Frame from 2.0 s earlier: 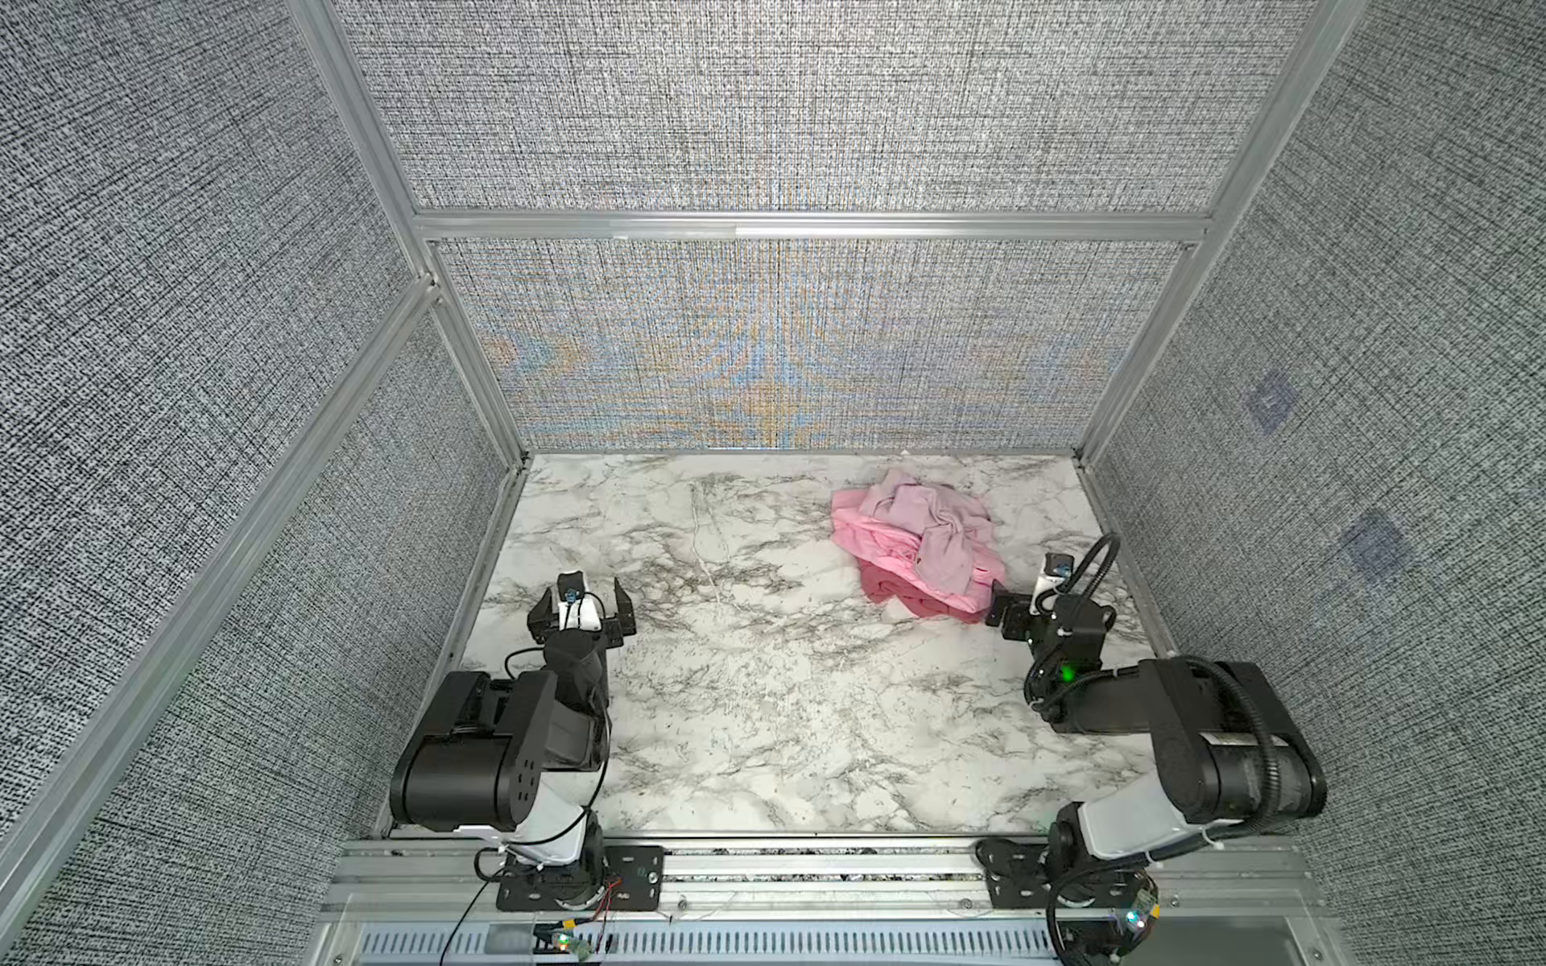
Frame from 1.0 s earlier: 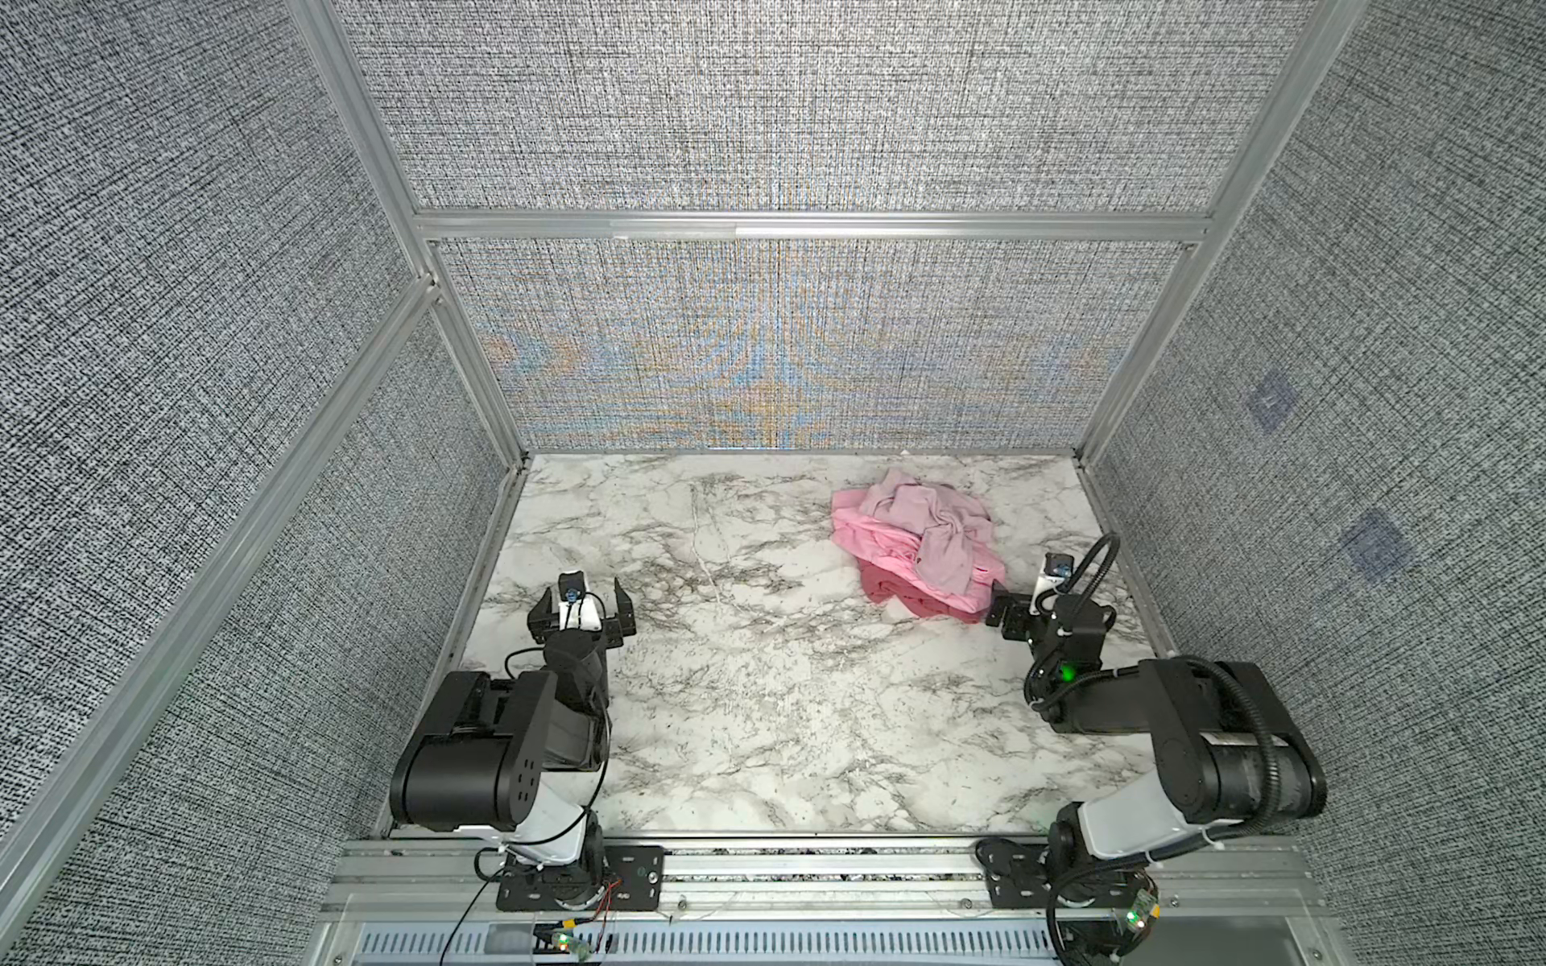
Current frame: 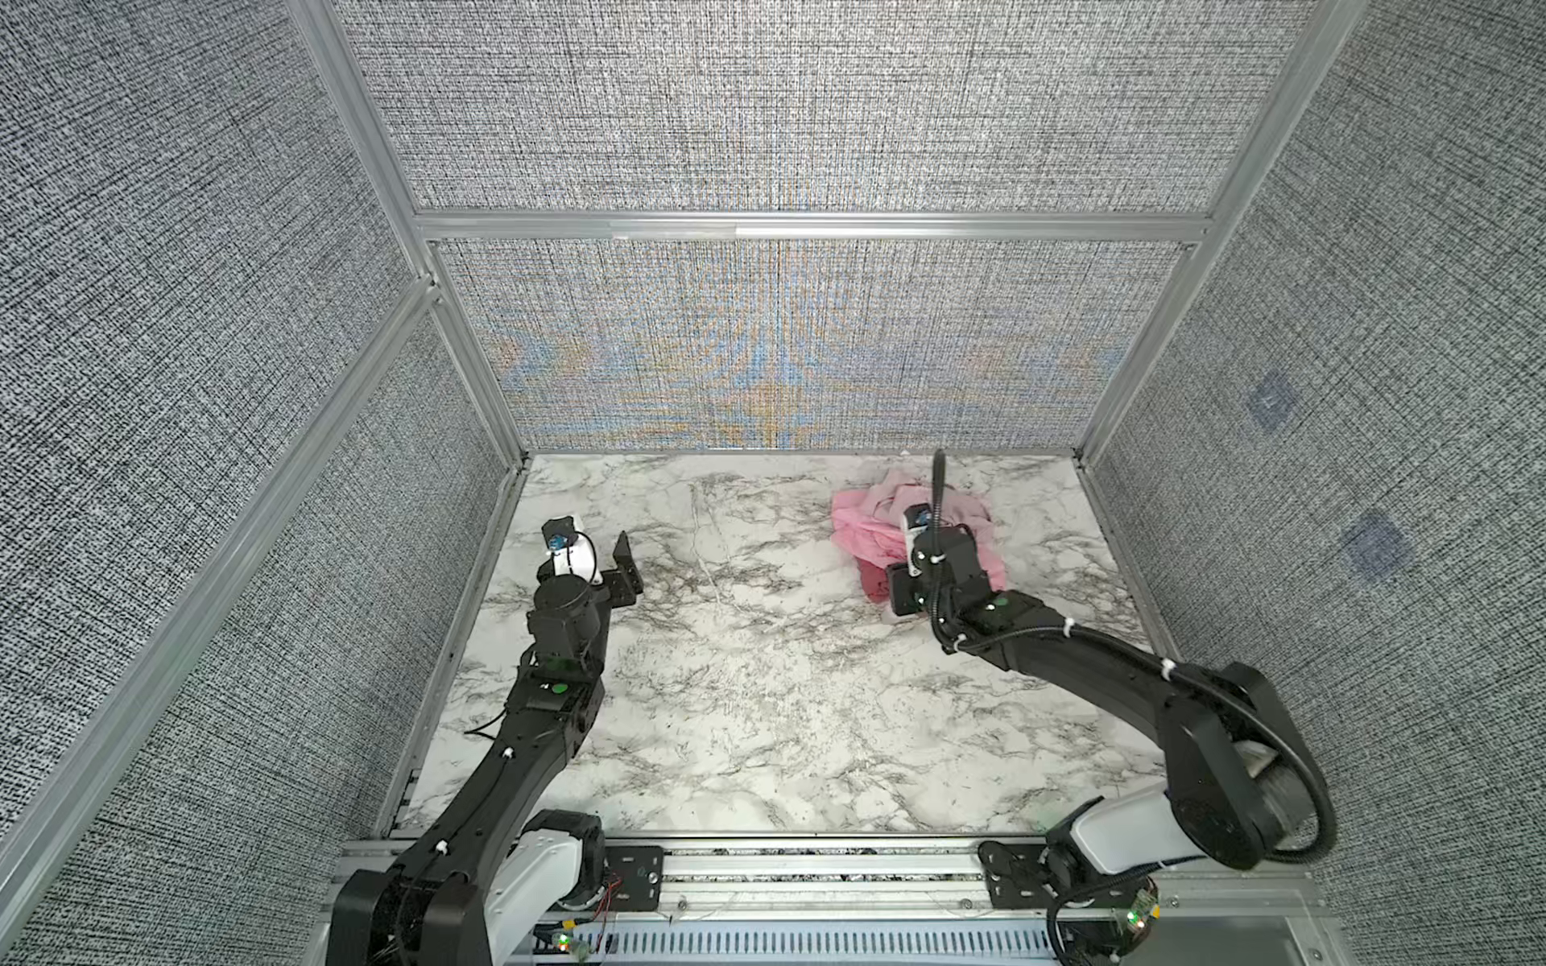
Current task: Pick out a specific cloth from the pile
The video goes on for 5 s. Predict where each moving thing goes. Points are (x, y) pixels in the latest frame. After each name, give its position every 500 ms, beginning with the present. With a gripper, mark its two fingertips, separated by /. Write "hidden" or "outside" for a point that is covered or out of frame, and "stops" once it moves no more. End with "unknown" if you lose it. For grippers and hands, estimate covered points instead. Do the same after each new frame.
dark red cloth: (918, 582) (918, 582) (918, 582) (917, 576) (916, 563) (938, 524) (849, 486) (740, 523) (669, 584) (645, 625) (645, 625)
robot's left gripper: (574, 544)/(623, 535) (579, 553)/(628, 544) (574, 560)/(624, 548) (575, 559)/(625, 548) (582, 551)/(631, 540) (587, 534)/(635, 523) (548, 520)/(602, 503) (511, 538)/(573, 516) (495, 550)/(561, 526) (521, 546)/(583, 529) (638, 579)/(683, 576)
robot's right gripper: (889, 571)/(916, 566) (863, 588)/(881, 586) (873, 583)/(888, 581) (897, 555)/(898, 555) (949, 500)/(950, 500) (959, 437)/(960, 437) (874, 399)/(875, 399) (749, 442)/(750, 441) (650, 515)/(651, 514) (629, 571)/(649, 563) (773, 573)/(793, 572)

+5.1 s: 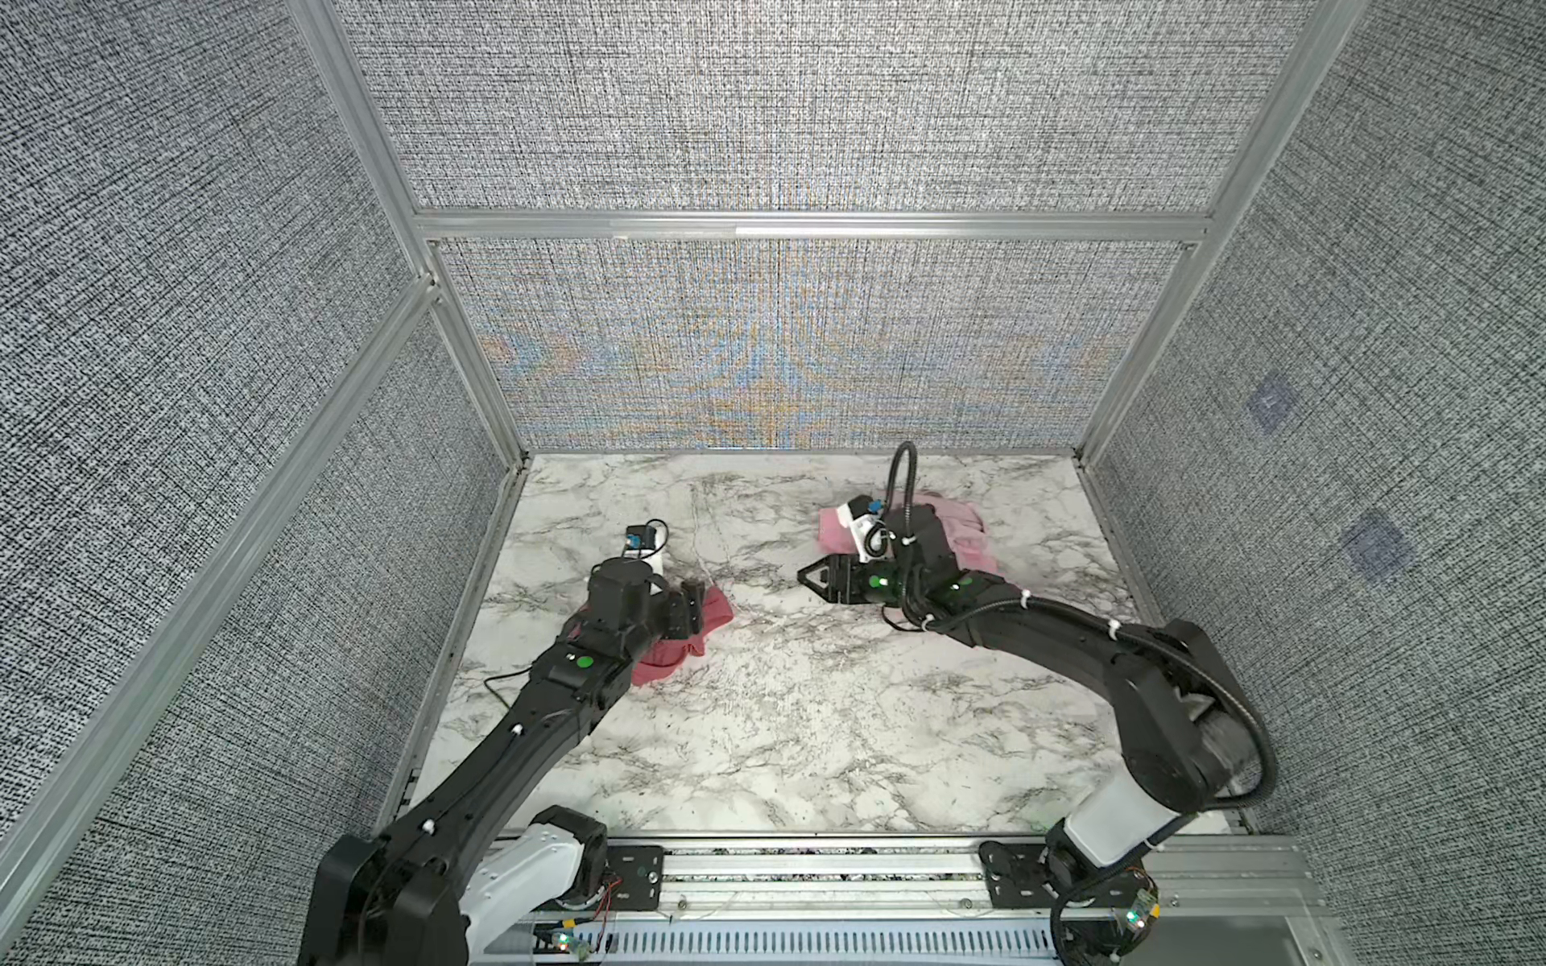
dark red cloth: (645, 625) (645, 625) (645, 625) (657, 619) (678, 609) (699, 599) (698, 619) (696, 628) (696, 628) (682, 619) (681, 618)
robot's left gripper: (660, 587)/(703, 586) (692, 601)/(732, 601) (697, 605)/(733, 605) (710, 607)/(736, 607) (729, 597)/(732, 597) (719, 521)/(722, 521) (660, 569)/(663, 568) (623, 613)/(626, 612) (635, 594)/(668, 588) (741, 633)/(771, 639) (747, 650)/(776, 657)
robot's right gripper: (798, 576)/(819, 576) (861, 579)/(884, 580) (875, 584)/(898, 586) (875, 585)/(898, 587) (880, 582)/(902, 584) stops

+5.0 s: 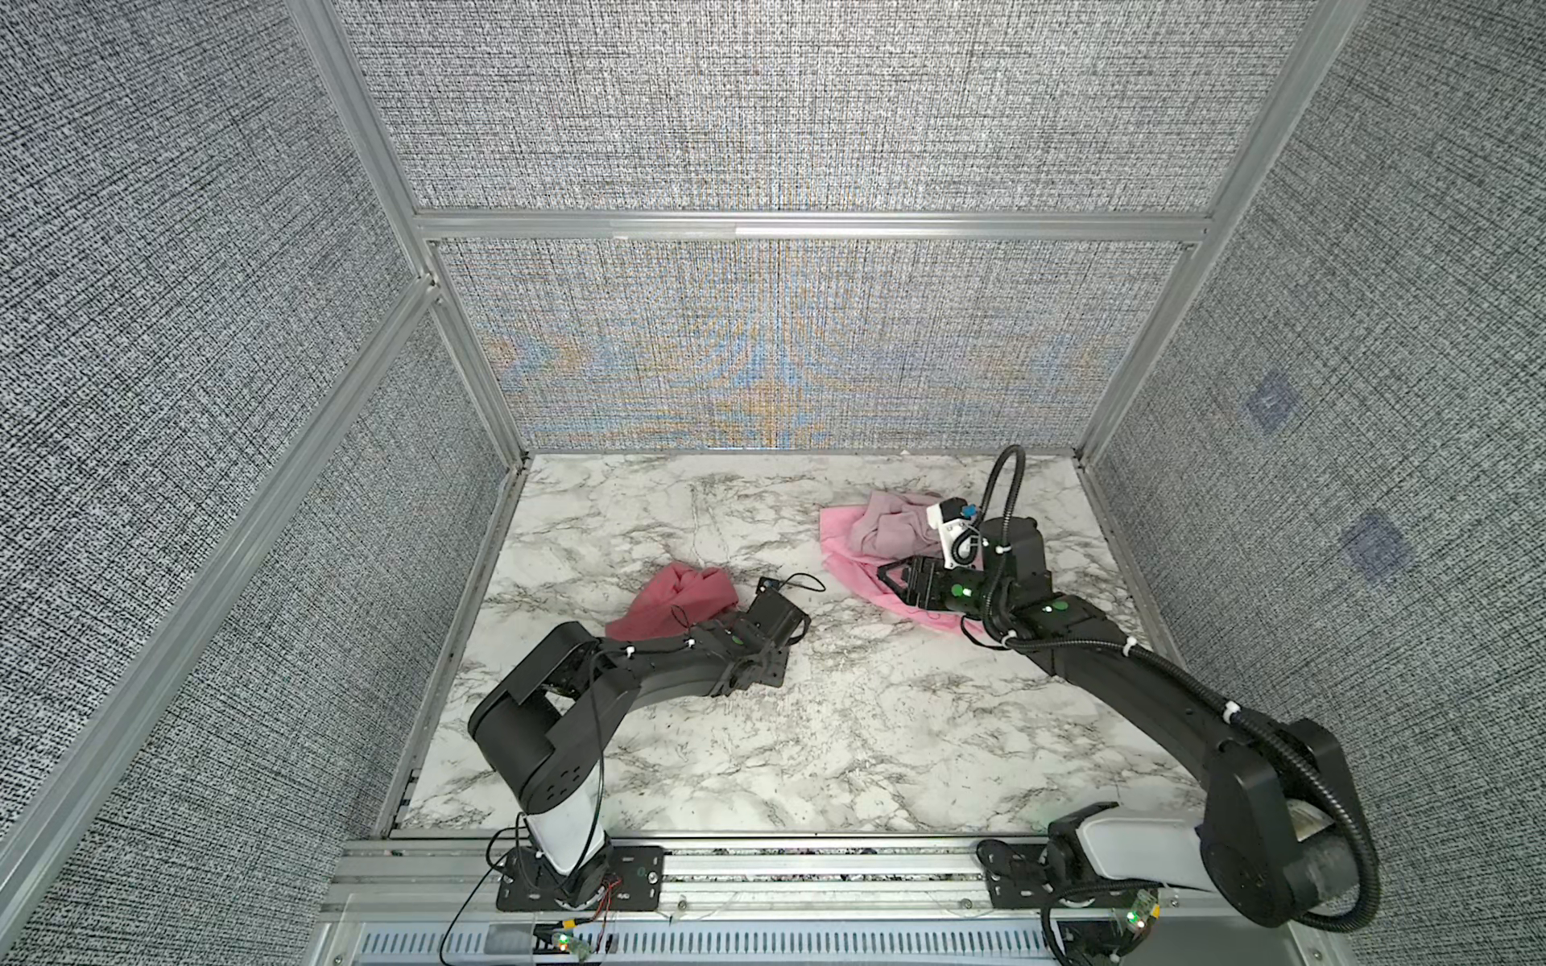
dark red cloth: (681, 618) (681, 618) (708, 623) (698, 614) (691, 606) (689, 606) (688, 606) (688, 606) (688, 606) (680, 603) (650, 588)
robot's left gripper: (747, 650)/(775, 657) (756, 645)/(759, 646) (746, 593)/(749, 593) (671, 577)/(673, 576) (666, 587)/(669, 586) (663, 581)/(666, 580) (648, 559)/(674, 553) (690, 594)/(717, 594) (691, 621)/(718, 620) (695, 608)/(719, 608) (643, 592)/(665, 587)

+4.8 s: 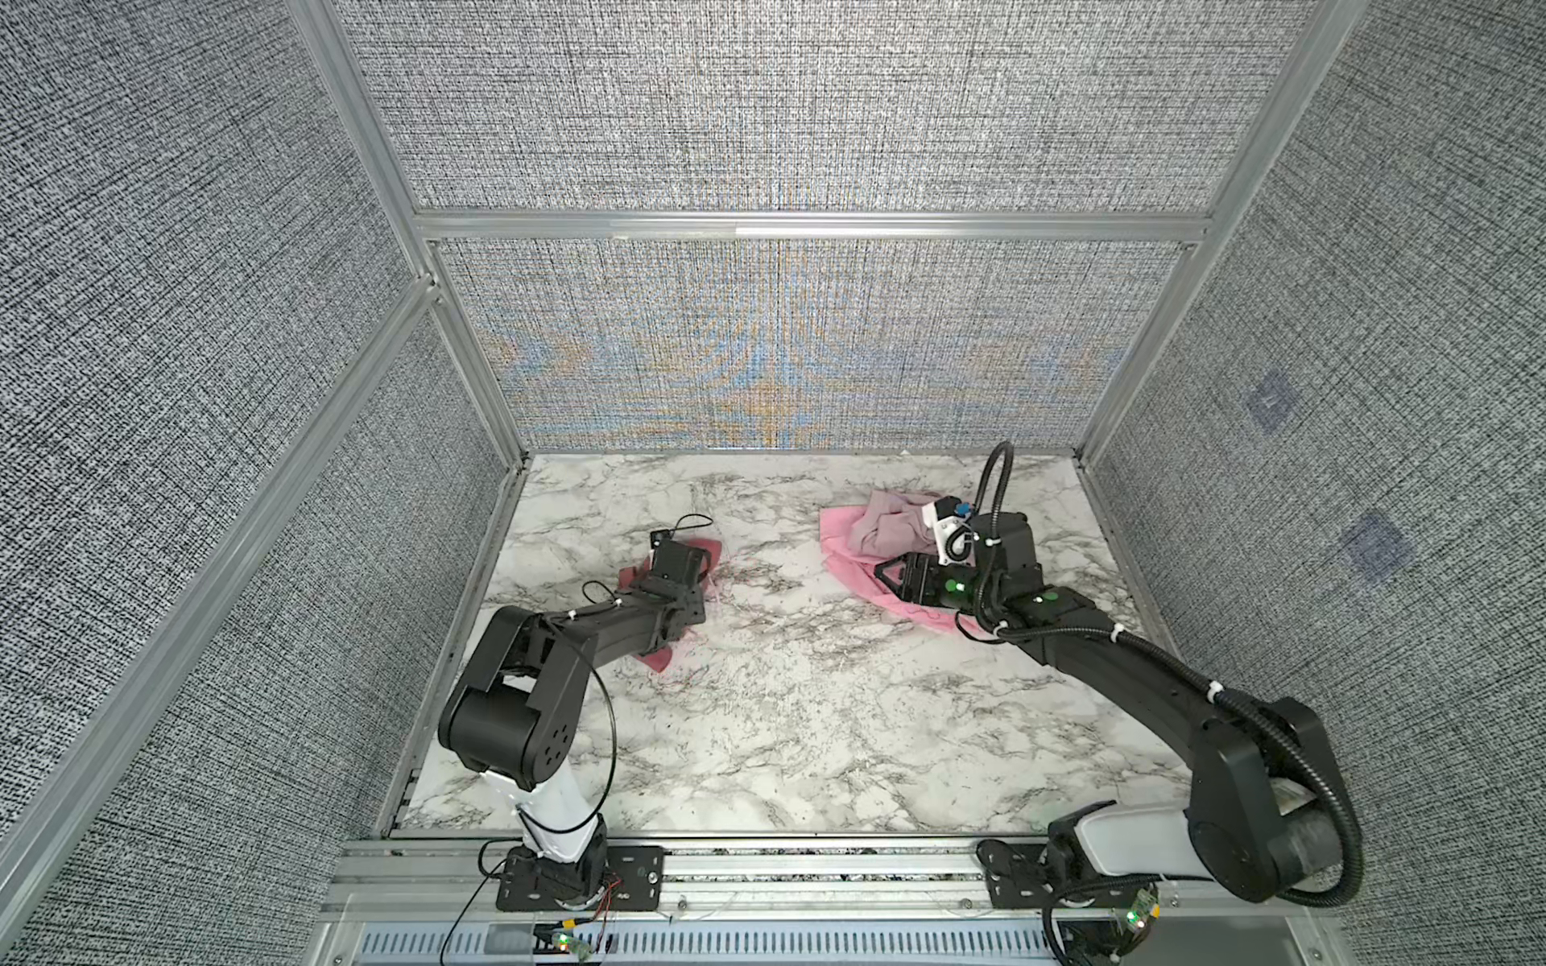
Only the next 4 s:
dark red cloth: (664, 597) (621, 572) (597, 560) stops
robot's left gripper: (663, 602)/(686, 599) (609, 571)/(630, 563) (596, 562)/(615, 552) (615, 554)/(637, 546) (600, 576)/(631, 570) (562, 597)/(610, 582) (534, 598)/(589, 579) (540, 607)/(595, 592) (554, 596)/(612, 586)
robot's right gripper: (875, 570)/(898, 573) (865, 555)/(888, 559) (864, 551)/(886, 555) (901, 537)/(927, 540) (988, 560)/(1029, 569) (1033, 586)/(1089, 606) (1045, 583)/(1103, 607) (1024, 582)/(1085, 600) (1007, 584)/(1067, 594)

